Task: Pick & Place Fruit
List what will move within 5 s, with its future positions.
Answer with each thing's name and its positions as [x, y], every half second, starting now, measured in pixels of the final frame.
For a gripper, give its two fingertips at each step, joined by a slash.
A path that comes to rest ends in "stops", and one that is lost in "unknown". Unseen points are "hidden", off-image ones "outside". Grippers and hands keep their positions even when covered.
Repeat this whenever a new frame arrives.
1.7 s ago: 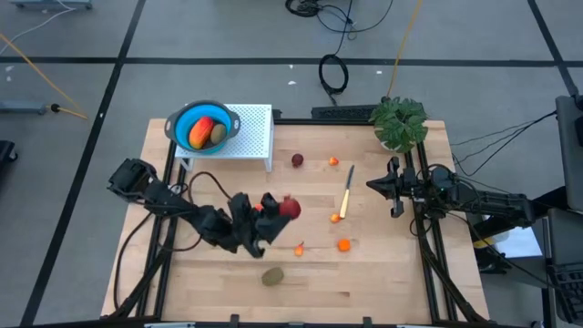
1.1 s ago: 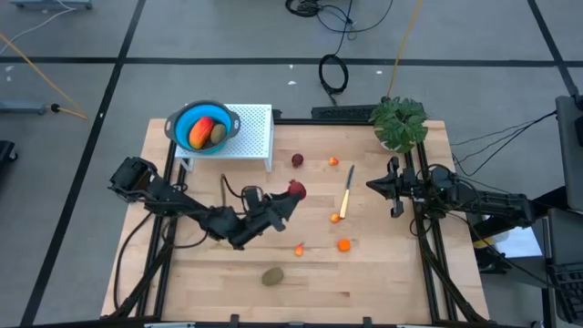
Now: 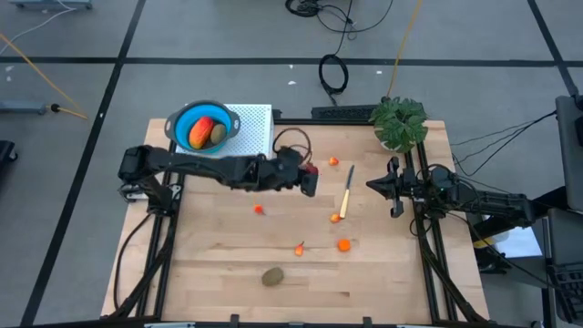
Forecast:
red pomegranate: [309, 173] hidden hidden [209, 111] [210, 120] [209, 122] [202, 119] [201, 132] [202, 139] stops
robot's left gripper: [308, 170]/[317, 175] [271, 146]/[282, 151] [230, 118]/[243, 123] [211, 102]/[224, 104] [208, 122]/[220, 124] [209, 126]/[221, 128] [201, 121]/[213, 123] [193, 140]/[205, 141] [194, 139]/[206, 139] [196, 139]/[208, 140] [194, 141]/[211, 143]

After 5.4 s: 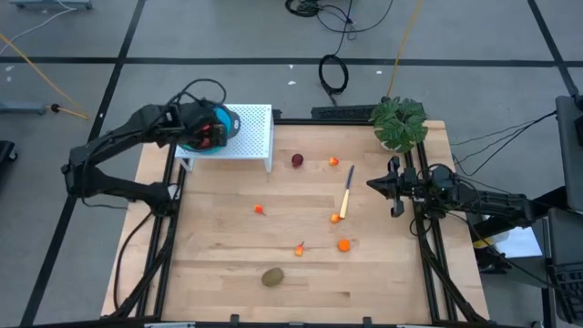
robot's left gripper: [202, 136]/[219, 137] [245, 159]/[253, 162] [272, 193]/[274, 195] [284, 207]/[284, 207] [288, 215]/[288, 216] [284, 220]/[284, 221] [267, 214]/[268, 214] [248, 203]/[248, 203] [237, 199]/[237, 199] [235, 197]/[235, 197] [235, 195]/[235, 196]
robot's right gripper: [367, 183]/[367, 183] [367, 183]/[367, 183] [367, 183]/[367, 183] [366, 188]/[366, 188] [361, 195]/[361, 195] [353, 192]/[353, 192] [341, 183]/[341, 183] [328, 174]/[328, 174] [324, 171]/[324, 170] [329, 167]/[332, 158] [331, 167]/[335, 154]

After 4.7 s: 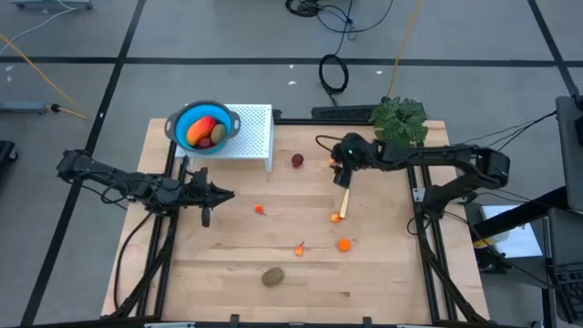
yellow-orange cherry: [333, 161] [333, 161] [333, 161] hidden hidden hidden hidden hidden [317, 139] [307, 141] [298, 152]
robot's right gripper: [330, 167]/[334, 155] [331, 166]/[336, 154] [328, 162]/[333, 151] [329, 163]/[333, 152] [332, 165]/[336, 153] [332, 167]/[334, 156] [332, 165]/[334, 158] [334, 165]/[335, 162] [319, 154]/[321, 152] [304, 138]/[305, 138] [296, 152]/[296, 150]

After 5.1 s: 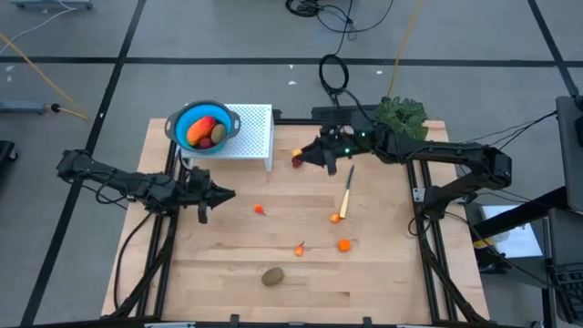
yellow-orange cherry: [297, 155] [298, 173] [302, 183] [306, 186] [308, 190] [308, 192] [305, 191] [304, 190] [304, 191] [304, 192] [295, 182]
robot's left gripper: [236, 194]/[236, 195] [248, 187]/[248, 192] [271, 188]/[272, 196] [293, 189]/[298, 197] [305, 189]/[313, 199] [304, 187]/[312, 196] [306, 185]/[313, 193] [306, 184]/[313, 191] [309, 188]/[312, 192] [309, 190]/[312, 194] [302, 181]/[305, 185]
robot's right gripper: [295, 157]/[295, 154] [295, 181]/[294, 175] [304, 185]/[303, 180] [307, 187]/[306, 181] [309, 193]/[307, 188] [309, 195]/[308, 190] [306, 194]/[305, 188] [306, 194]/[304, 189] [306, 194]/[305, 188] [317, 199]/[315, 186] [326, 203]/[325, 195]

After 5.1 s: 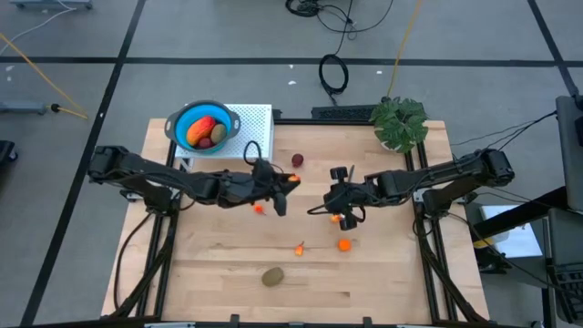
yellow-orange cherry: [293, 179] [265, 159] [236, 139] [216, 123] [207, 117] hidden hidden hidden hidden hidden hidden
robot's left gripper: [297, 176]/[300, 181] [266, 149]/[270, 154] [237, 132]/[242, 136] [216, 119]/[222, 122] [206, 116]/[212, 118] [206, 116]/[213, 118] [210, 126]/[216, 127] [215, 128]/[221, 131] [214, 128]/[221, 130] [210, 120]/[223, 124] [251, 122]/[258, 130]
robot's right gripper: [326, 202]/[325, 197] [321, 203]/[321, 203] [318, 191]/[318, 191] [324, 182]/[324, 182] [339, 179]/[339, 179] [359, 181]/[359, 181] [365, 178]/[365, 178] stops

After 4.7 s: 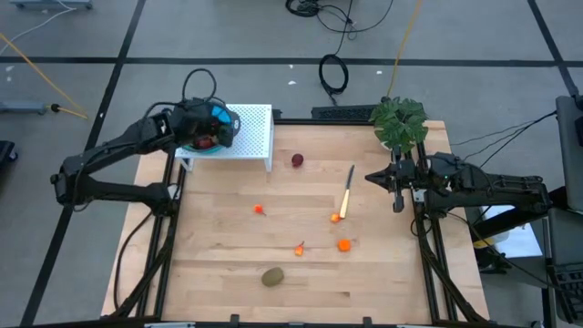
robot's left gripper: [221, 118]/[232, 123] [266, 129]/[272, 139] [303, 150]/[309, 162] [320, 152]/[327, 163] [327, 149]/[334, 158] [323, 140]/[331, 148] [320, 163]/[326, 173] [299, 194]/[307, 201] [276, 219]/[287, 221] [251, 211]/[262, 209] [248, 208]/[259, 206]

